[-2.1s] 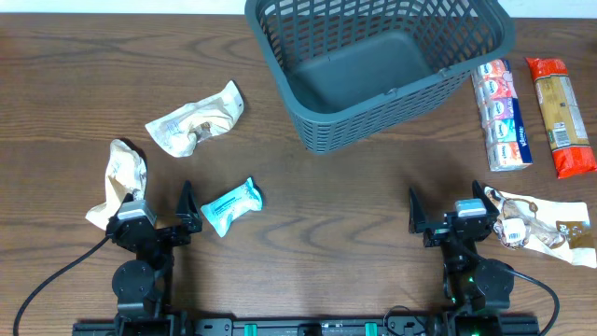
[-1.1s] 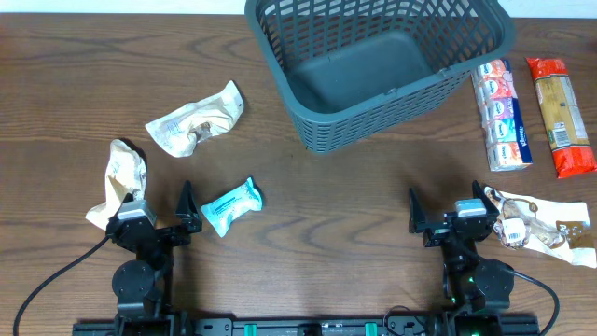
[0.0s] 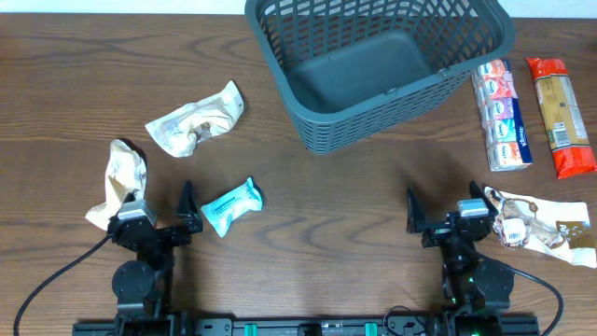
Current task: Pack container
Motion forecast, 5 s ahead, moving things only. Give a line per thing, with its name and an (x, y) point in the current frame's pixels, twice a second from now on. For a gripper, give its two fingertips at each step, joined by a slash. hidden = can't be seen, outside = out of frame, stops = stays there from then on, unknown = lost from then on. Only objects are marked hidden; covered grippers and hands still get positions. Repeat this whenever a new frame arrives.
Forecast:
robot's left gripper: (135, 195)/(183, 186) (176, 185)/(224, 205) (187, 195)/(233, 229) (231, 223)/(258, 266) (221, 220)/(252, 268) (223, 205)/(250, 250) (235, 142)/(270, 178) (321, 152)/(375, 195) (345, 159)/(399, 193) (367, 146)/(410, 183) (376, 154)/(417, 194)
robot's right gripper: (414, 191)/(465, 184) (460, 196)/(526, 195) (428, 267)/(487, 233) (460, 223)/(525, 198) (456, 120)/(520, 109) (464, 116)/(533, 103) (479, 78)/(554, 66) (483, 40)/(549, 34) (483, 15)/(532, 14) (469, 8)/(512, 6) (446, 16)/(484, 17)

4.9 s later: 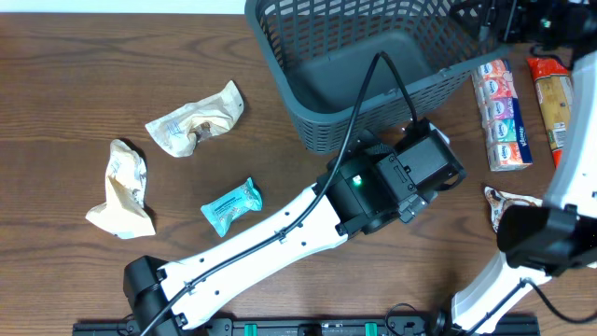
grey plastic basket: (377, 63) (377, 63) (377, 63) (377, 63) (377, 63) (377, 63) (377, 63) (377, 62) (382, 58) (396, 54) (399, 53)
robot's left gripper: (371, 149)/(413, 188) (386, 163)/(427, 203) (386, 163)/(428, 204) (403, 184)/(404, 184) (383, 155)/(384, 155) (377, 151)/(378, 152) (371, 151)/(372, 152) (347, 131)/(348, 131) (346, 115)/(347, 116) (324, 97)/(324, 98) (321, 91)/(325, 94)
robot's right gripper: (452, 13)/(492, 14) (434, 15)/(463, 15) (450, 5)/(450, 5) (450, 8)/(450, 8) (453, 8)/(453, 8) (450, 26)/(450, 26) (447, 41)/(447, 41) (447, 43)/(447, 43) (448, 48)/(448, 48) (450, 58)/(450, 58) (448, 60)/(455, 60)

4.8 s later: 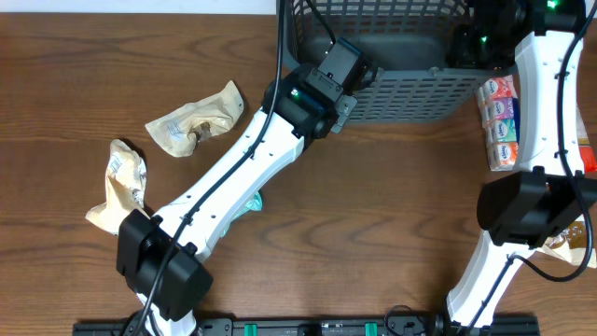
robot's left gripper: (323, 93)/(323, 93) (317, 89)/(328, 96) (303, 83)/(340, 104) (299, 87)/(341, 114) (247, 71)/(307, 100) (199, 82)/(264, 108) (190, 79)/(256, 104) (177, 92)/(240, 118) stops
robot's right gripper: (451, 60)/(451, 60) (437, 56)/(459, 56) (423, 26)/(467, 24) outside (590, 14)/outside outside (556, 111)/outside (518, 102)/(569, 98) (497, 118)/(541, 116) (480, 131)/(520, 131) (480, 132)/(520, 133)

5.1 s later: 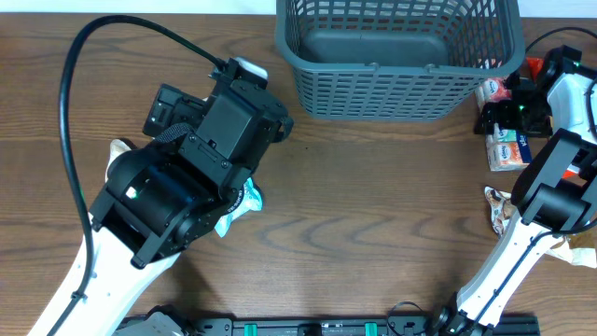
multicolour tissue multipack: (502, 115) (505, 112) (521, 102) (572, 49) (566, 13) (508, 5) (476, 8) (458, 21) (446, 36) (434, 55) (434, 56)
robot's left gripper: (175, 95)/(238, 122) (174, 97)/(237, 124) (174, 97)/(237, 124) (174, 97)/(237, 124) (174, 97)/(237, 124) (174, 97)/(237, 124) (170, 105)/(232, 132) stops
robot's right gripper: (479, 132)/(520, 134) (498, 133)/(502, 133) (511, 126)/(517, 127) (581, 45)/(589, 47) outside outside outside (450, 18)/(458, 18) (444, 39)/(454, 39) (436, 39)/(462, 38) outside

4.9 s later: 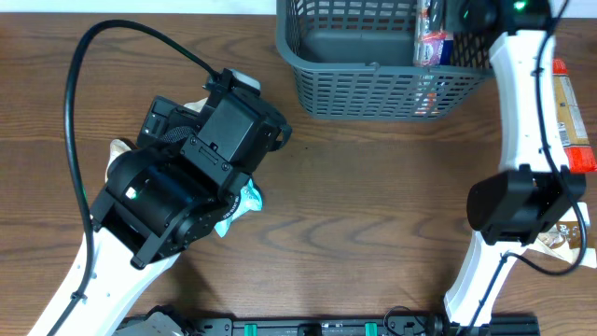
robot's left gripper: (168, 109)/(230, 135) (166, 111)/(229, 136) (166, 111)/(229, 136) (174, 117)/(236, 143) (175, 118)/(237, 145) (173, 123)/(234, 150) (173, 126)/(233, 154) (173, 126)/(233, 154) (175, 125)/(235, 154) (180, 124)/(238, 153) (181, 124)/(239, 153)
robot's right gripper: (437, 5)/(489, 2) outside outside outside (577, 113)/outside (553, 131)/outside (563, 122)/outside (546, 136)/(591, 134) (553, 140)/outside (555, 140)/outside (549, 136)/(591, 140)

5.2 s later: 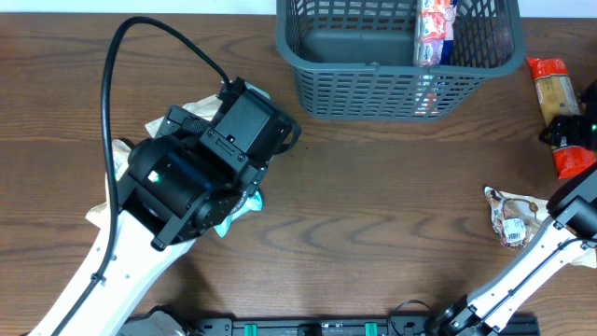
red spaghetti packet: (562, 118) (563, 116) (574, 102) (582, 72) (548, 43) (515, 13) (478, 17) (473, 28) (472, 30) (446, 54) (447, 54)
robot's right gripper: (547, 138)/(588, 143) (558, 139)/(577, 141) (569, 134)/(571, 135) outside outside outside outside (468, 24)/(470, 24) (463, 25)/(475, 26) (460, 24)/(478, 25) outside

